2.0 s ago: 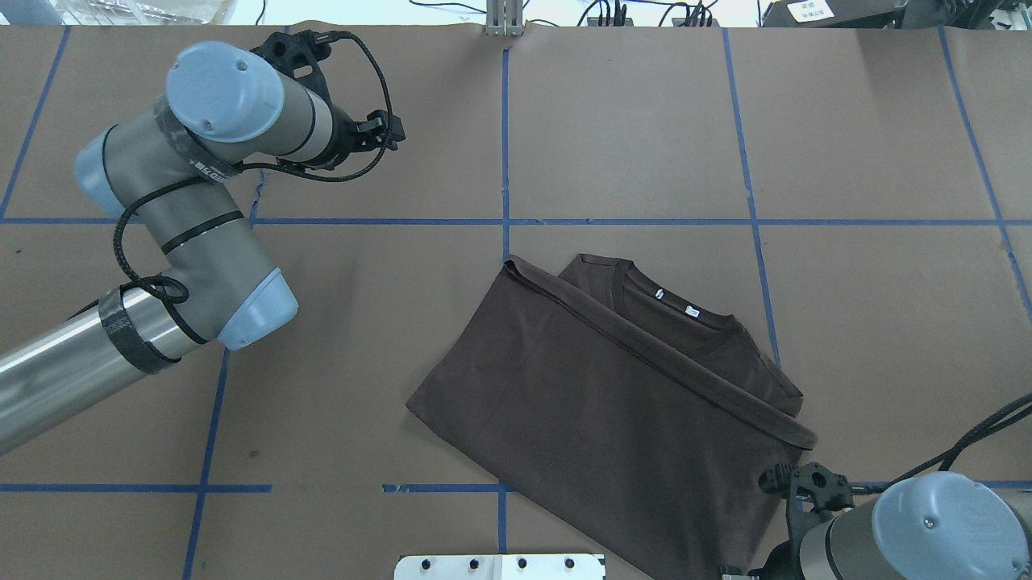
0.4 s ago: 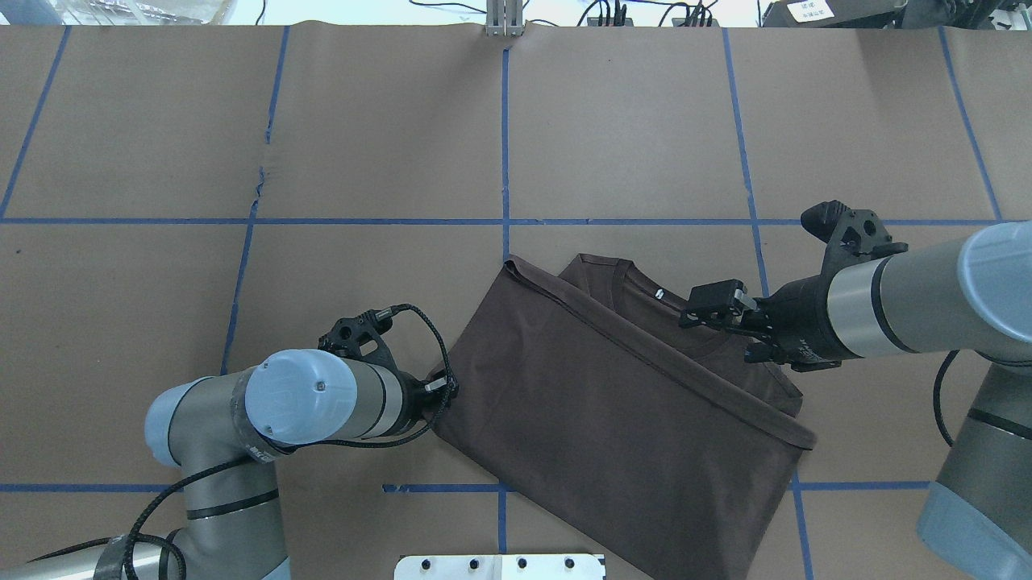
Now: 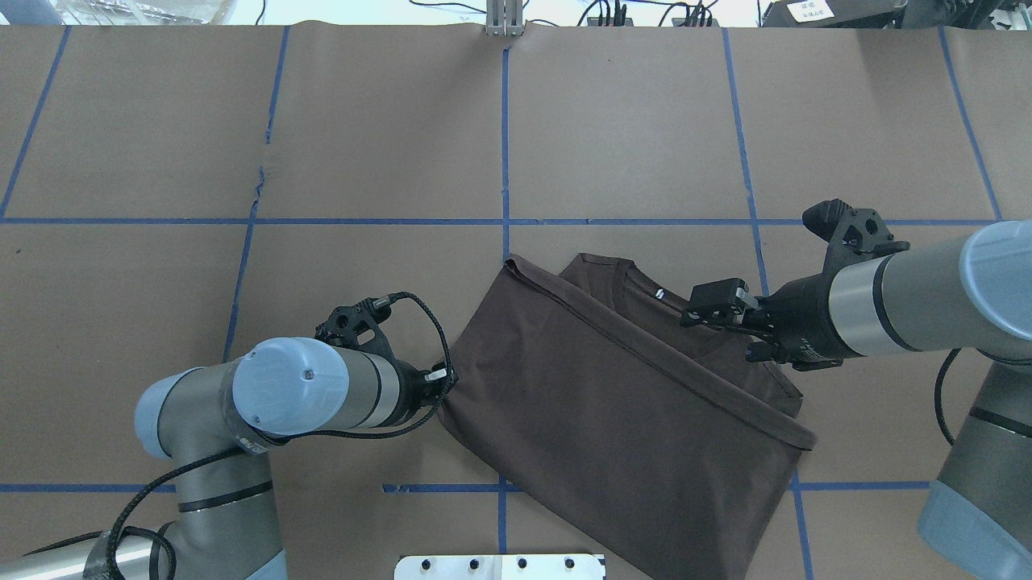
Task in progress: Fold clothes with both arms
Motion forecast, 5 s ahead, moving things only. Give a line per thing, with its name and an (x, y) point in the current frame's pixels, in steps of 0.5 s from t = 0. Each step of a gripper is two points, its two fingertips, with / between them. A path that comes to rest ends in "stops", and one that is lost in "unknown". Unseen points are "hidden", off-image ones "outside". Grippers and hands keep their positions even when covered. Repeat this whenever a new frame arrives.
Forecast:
dark brown T-shirt: (622, 408) (590, 380) (491, 292) (477, 269) stops
robot's left gripper: (436, 392)/(437, 392) (389, 290)/(390, 289) (378, 163)/(379, 162) (394, 117)/(406, 114) (357, 104)/(409, 95) (309, 129)/(366, 126) (279, 143)/(340, 143) stops
robot's right gripper: (684, 320)/(744, 351) (685, 318)/(745, 350) (686, 312)/(745, 344) (672, 303)/(731, 334) (639, 299)/(699, 325) (580, 308)/(643, 321) (525, 354)/(588, 356) (515, 381)/(576, 378) (531, 388)/(590, 380) (549, 382)/(608, 372) (629, 369)/(690, 353)

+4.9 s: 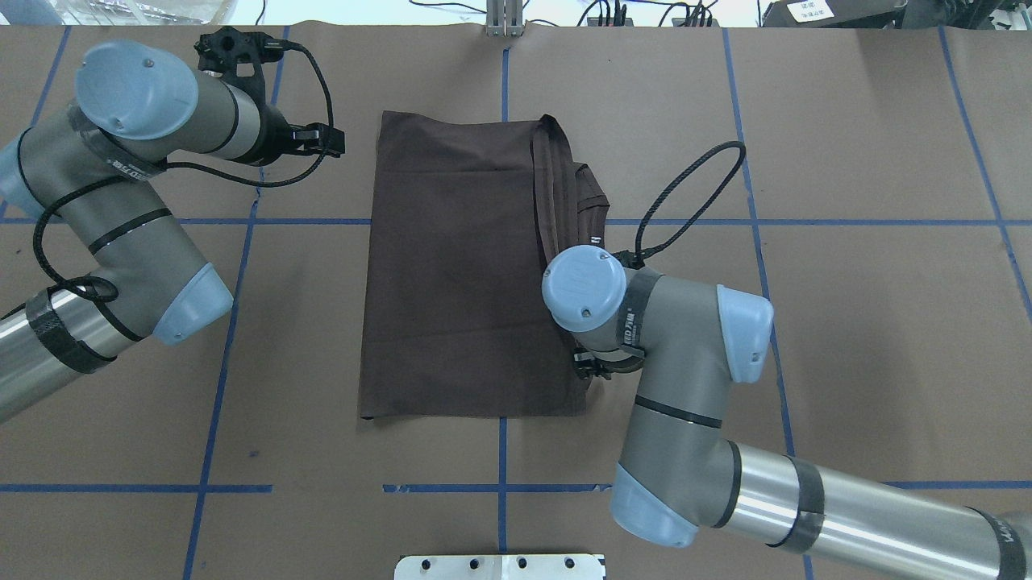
robot's left gripper: (275, 150)/(336, 150) (279, 149)/(340, 148) (278, 150)/(338, 149) (277, 151)/(337, 150) (278, 150)/(338, 150) (279, 150)/(338, 150) (283, 151)/(343, 151) (308, 242)/(365, 227) (342, 391)/(394, 363) (355, 417)/(401, 390) (356, 417)/(397, 393)
robot's right gripper: (613, 372)/(673, 358) (622, 322)/(685, 306) (558, 268)/(617, 256) (534, 262)/(590, 251) (541, 273)/(596, 262) (556, 273)/(611, 261) (595, 258)/(651, 245) (591, 246)/(653, 241) (587, 254)/(649, 256) stops

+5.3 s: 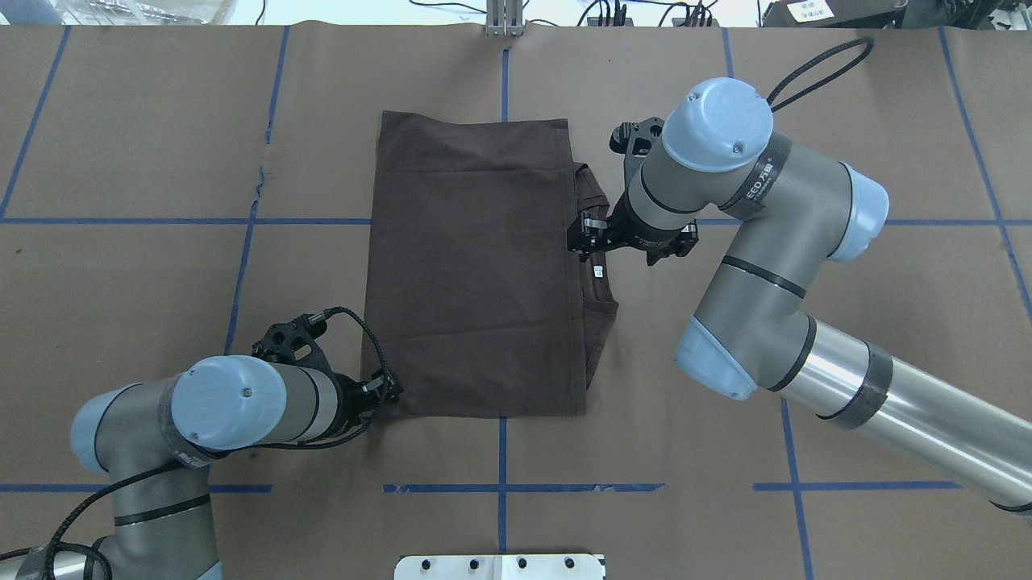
dark brown T-shirt: (482, 267) (482, 267) (482, 268) (482, 270) (482, 271) (482, 271) (482, 271) (485, 271) (487, 272) (487, 298) (491, 347)
robot's left gripper: (357, 417)/(395, 394) (375, 407)/(380, 404) (380, 406)/(381, 405) (379, 407)/(380, 406) (382, 406)/(383, 405) (382, 405)/(383, 404) (381, 404)/(383, 403) (381, 402)/(382, 401) (380, 401)/(382, 401) (388, 435)/(390, 434) (398, 493)/(400, 492)
robot's right gripper: (583, 258)/(645, 260) (583, 257)/(645, 259) (579, 266)/(640, 274) (553, 319)/(610, 344) (554, 360)/(607, 390) (554, 367)/(606, 396) (558, 372)/(598, 394) (568, 376)/(584, 384) (569, 371)/(571, 372) (581, 383)/(584, 384) (586, 430)/(588, 431)

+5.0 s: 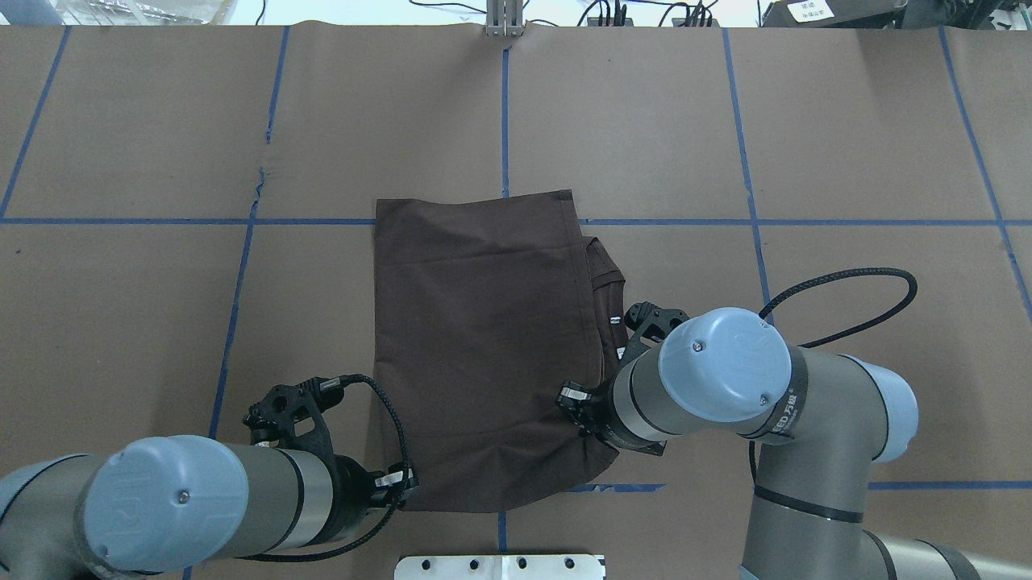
dark brown T-shirt: (492, 351) (494, 312) (497, 289) (498, 278) (496, 268) (494, 254) (492, 245) stops
robot's left gripper: (398, 492)/(400, 491) (401, 405)/(402, 404) (394, 311)/(395, 310) (402, 262)/(403, 261) (395, 211)/(396, 211) (358, 120)/(378, 112) (306, 85)/(361, 68) (199, 80)/(260, 75) outside/(22, 93) outside outside
robot's right gripper: (585, 427)/(588, 429) (578, 339)/(581, 340) (569, 265)/(572, 266) (559, 232)/(561, 234) (551, 210)/(553, 211) (553, 133)/(583, 149) (573, 96)/(627, 118) (733, 72)/(792, 83) (954, 111)/(1015, 109) outside outside

